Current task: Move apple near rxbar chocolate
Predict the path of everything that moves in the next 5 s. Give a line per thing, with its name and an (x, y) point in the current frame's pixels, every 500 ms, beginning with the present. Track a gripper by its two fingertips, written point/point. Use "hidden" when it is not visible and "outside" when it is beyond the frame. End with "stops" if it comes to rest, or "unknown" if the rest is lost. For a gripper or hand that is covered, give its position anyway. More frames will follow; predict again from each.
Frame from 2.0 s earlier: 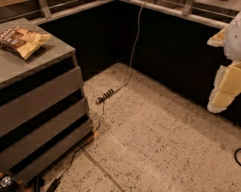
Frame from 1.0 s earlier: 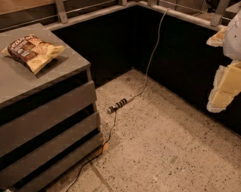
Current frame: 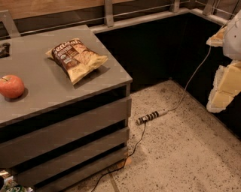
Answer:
red apple: (11, 87) (52, 80) (36, 91) (45, 100) (88, 94) (82, 99) (76, 103) (72, 107) stops
white gripper with yellow fingers: (211, 109)/(207, 42) (212, 109)/(209, 42) (212, 109)/(208, 42) (212, 109)/(208, 42) (213, 109)/(209, 43) (212, 109)/(209, 42) (212, 109)/(208, 42) (209, 109)/(206, 42) (204, 108)/(200, 42) (172, 111)/(172, 43) (128, 114)/(134, 49)

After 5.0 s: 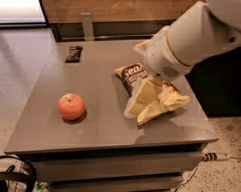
red apple: (72, 107) (72, 107) (72, 107) (72, 107) (72, 107) (72, 107) (72, 107) (71, 107) (70, 107) (70, 104) (82, 86)
white gripper with yellow fingers: (128, 114)/(134, 49) (102, 115)/(112, 56) (93, 116)/(106, 60) (84, 123)/(97, 72) (76, 128)/(89, 78) (69, 129)/(82, 81) (65, 128)/(77, 84) (63, 121)/(71, 90) (62, 119)/(68, 93) (62, 116)/(68, 91) (75, 95)/(80, 74)

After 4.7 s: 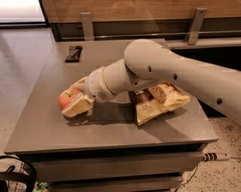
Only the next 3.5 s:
red apple: (72, 102) (88, 78) (96, 56) (98, 43) (94, 44) (90, 44) (88, 47) (87, 49)
white gripper with yellow fingers: (64, 113)/(69, 88) (80, 86)/(85, 67) (89, 63)/(93, 48) (90, 49)/(95, 36) (86, 48)/(92, 36) (83, 48)/(88, 37) (81, 50)/(86, 40) (80, 52)/(85, 42)

